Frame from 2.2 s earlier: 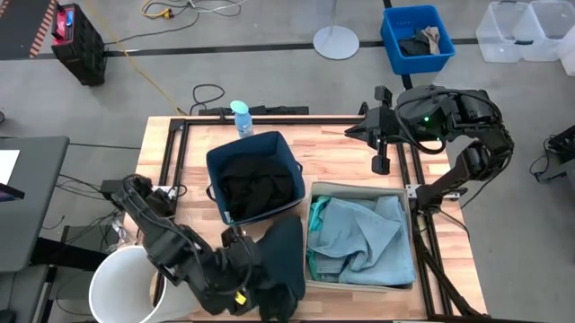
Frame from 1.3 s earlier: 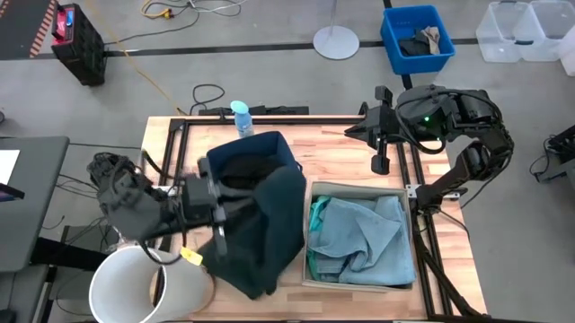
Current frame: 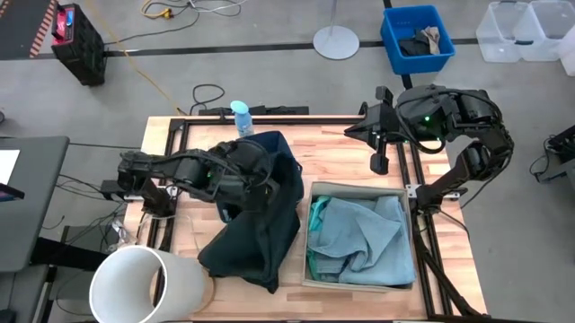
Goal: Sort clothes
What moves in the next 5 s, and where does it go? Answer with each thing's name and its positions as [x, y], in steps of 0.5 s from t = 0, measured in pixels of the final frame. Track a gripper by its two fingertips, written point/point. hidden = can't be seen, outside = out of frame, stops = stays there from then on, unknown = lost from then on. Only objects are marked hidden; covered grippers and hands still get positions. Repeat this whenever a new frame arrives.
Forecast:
dark green garment: [257, 225] [259, 226] [259, 226] [259, 227] [259, 225] [260, 206] [253, 192] [256, 198] stops
robot's left gripper: [259, 156]/[270, 164] [268, 227]/[274, 244] [268, 243]/[279, 258] [271, 245]/[276, 250] [281, 238]/[281, 239] [264, 175]/[264, 176] [259, 130]/[259, 130] [268, 171]/[270, 173] [267, 150]/[278, 157] [239, 136]/[249, 142] [236, 136]/[246, 142]
robot's right gripper: [345, 135]/[345, 132] [345, 136]/[345, 132] [345, 135]/[345, 132] [345, 136]/[345, 132] [345, 136]/[345, 132] [345, 135]/[345, 132] [345, 135]/[345, 132] [345, 135]/[345, 132] [324, 153]/[324, 149] [300, 228]/[288, 214] [270, 239]/[258, 225]

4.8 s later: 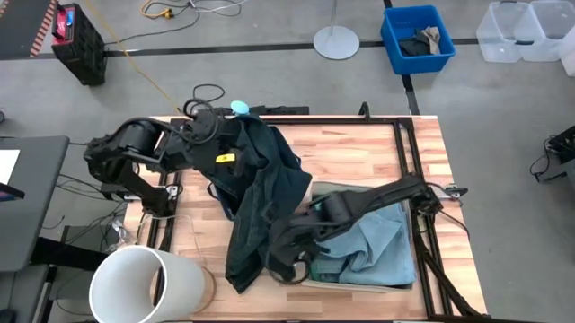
dark green garment: [258, 197] [258, 197] [254, 191] [252, 181] [252, 172] [251, 170] [251, 172] [251, 173] [251, 173] [251, 176] [251, 180]
robot's left gripper: [236, 136]/[246, 142] [236, 137]/[246, 144] [235, 137]/[245, 144] [229, 123]/[239, 129] stops
robot's right gripper: [278, 244]/[264, 229] [269, 234]/[261, 224] [256, 209]/[255, 208] [268, 119]/[269, 118] [254, 159]/[254, 158] [251, 193]/[251, 192] [245, 176]/[245, 165] [279, 137]/[284, 122] [283, 143]/[287, 131] [280, 145]/[280, 144] [261, 175]/[261, 175]

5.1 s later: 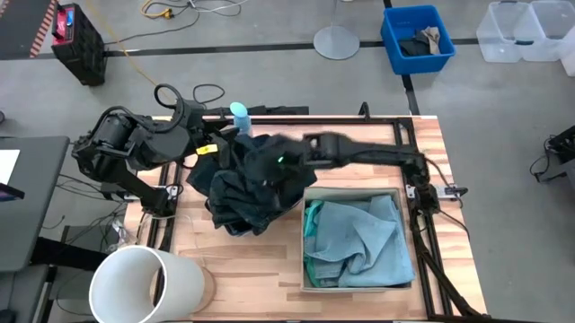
dark green garment: [251, 181] [249, 185] [251, 184] [251, 184] [251, 184] [251, 184] [251, 184] [252, 184] [257, 185] [261, 180] [265, 175]
grey bin of light blue clothes: [356, 240] [356, 240] [356, 240] [356, 240] [356, 240] [356, 240] [356, 240] [356, 240] [356, 240] [362, 244] [370, 250]
robot's left gripper: [228, 121]/[238, 127] [234, 127]/[244, 133] [241, 129]/[251, 135] [256, 140]/[265, 144] [267, 165]/[268, 166] [278, 174]/[278, 174] [286, 157]/[286, 157] [258, 171]/[258, 171] [258, 185]/[258, 185] [274, 191]/[274, 191] [267, 160]/[271, 160]
robot's right gripper: [257, 186]/[257, 186] [250, 206]/[250, 206] [247, 197]/[245, 189] [280, 180]/[275, 162] [336, 150]/[335, 142] [352, 159]/[350, 151] [354, 166]/[352, 158] [354, 166]/[353, 159] [351, 159]/[350, 151] stops

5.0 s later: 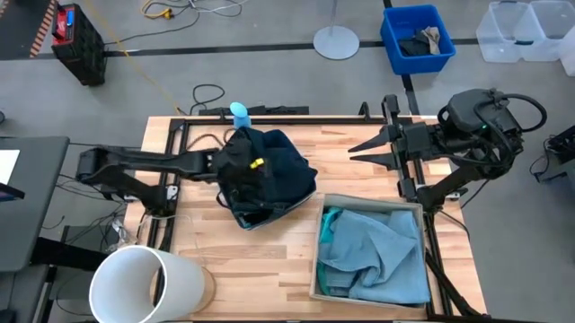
robot's left gripper: [267, 160]/[271, 160] [251, 143]/[255, 148] [234, 153]/[234, 153] [220, 167]/[220, 167] [219, 178]/[219, 178] stops
robot's right gripper: [351, 159]/[350, 152] [353, 168]/[353, 167] [324, 168]/[324, 168] [347, 170]/[347, 170] [349, 173]/[349, 173] [351, 172]/[351, 172] [350, 173]/[350, 171] [350, 182]/[350, 181] [352, 187]/[352, 186] stops

